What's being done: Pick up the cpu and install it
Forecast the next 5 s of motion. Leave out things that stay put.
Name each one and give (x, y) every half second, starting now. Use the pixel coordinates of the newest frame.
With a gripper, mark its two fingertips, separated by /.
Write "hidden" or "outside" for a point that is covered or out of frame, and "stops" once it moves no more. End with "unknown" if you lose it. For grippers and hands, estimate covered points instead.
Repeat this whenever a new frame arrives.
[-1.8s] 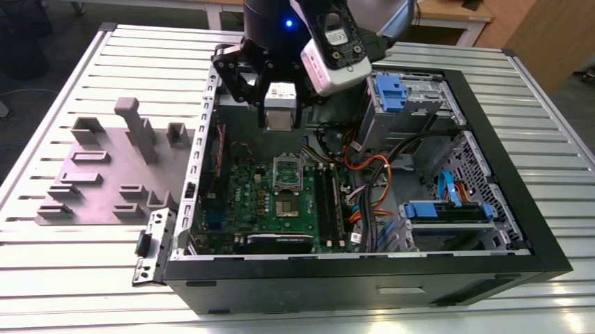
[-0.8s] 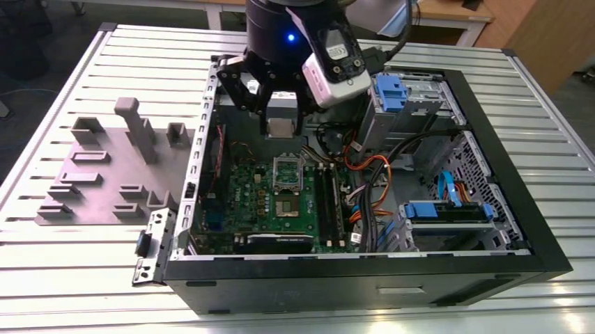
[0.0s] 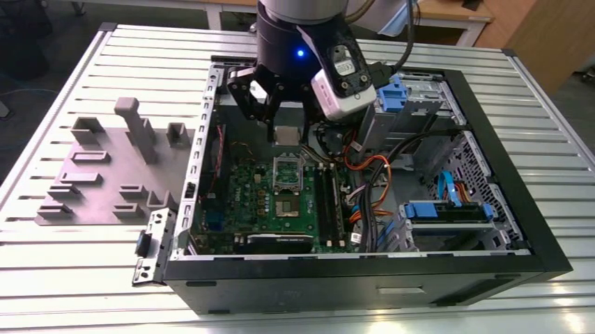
square silver CPU chip: (286, 135) (286, 135) (286, 135) (286, 139) (288, 142) (290, 146) (290, 146) (290, 146) (290, 147) (290, 150) (290, 155)
gripper: (304, 140)/(276, 140) (304, 141)/(276, 141) (304, 141)/(276, 141) (304, 143)/(276, 143) (304, 148)/(277, 148) (306, 151)/(279, 150) (306, 151)/(279, 151) (306, 151)/(279, 151) (306, 151)/(279, 151) (306, 155)/(280, 155) (306, 160)/(280, 160)

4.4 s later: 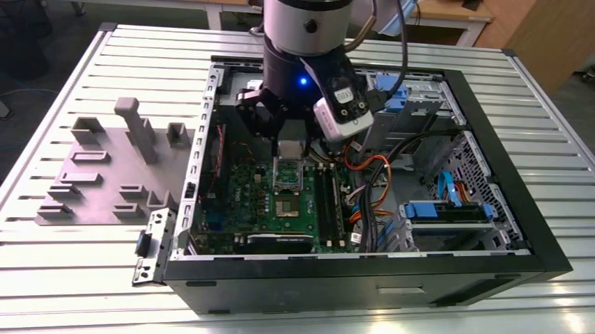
square silver CPU chip: (290, 149) (290, 154) (290, 158) (289, 162) (289, 165) (289, 168) (289, 173) (289, 175) stops
gripper: (307, 154)/(280, 154) (306, 158)/(280, 158) (306, 163)/(280, 163) (305, 167)/(280, 167) (305, 170)/(280, 170) (305, 174)/(280, 174) (305, 177)/(281, 177) (305, 180)/(281, 180) stops

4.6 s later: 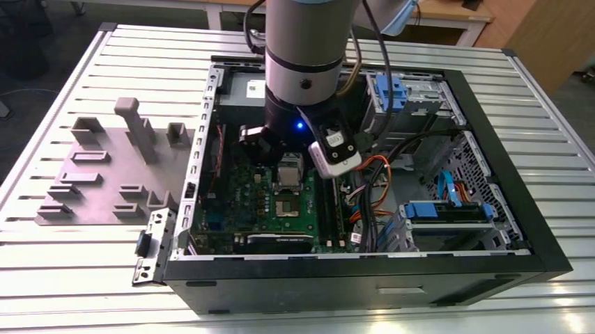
square silver CPU chip: (289, 175) (289, 178) (289, 180) (288, 183) (288, 185) (288, 187) (288, 188) stops
gripper: (305, 180)/(281, 180) (305, 183)/(281, 183) (305, 185)/(281, 185) (305, 186)/(281, 186) (305, 189)/(282, 189) (305, 191)/(282, 191) stops

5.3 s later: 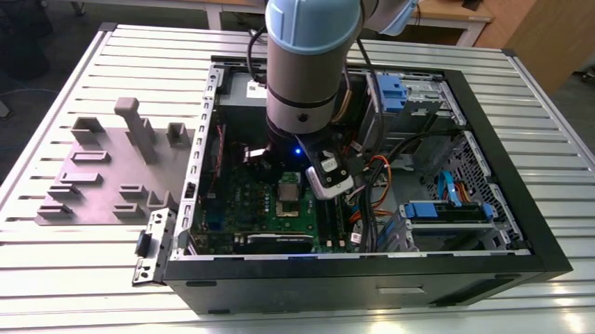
square silver CPU chip: (288, 192) (289, 196) (289, 198) (289, 200) (288, 202) stops
gripper: (305, 195)/(282, 195) (304, 198)/(282, 198) (305, 202)/(282, 202) (305, 204)/(282, 204) (305, 206)/(282, 206) stops

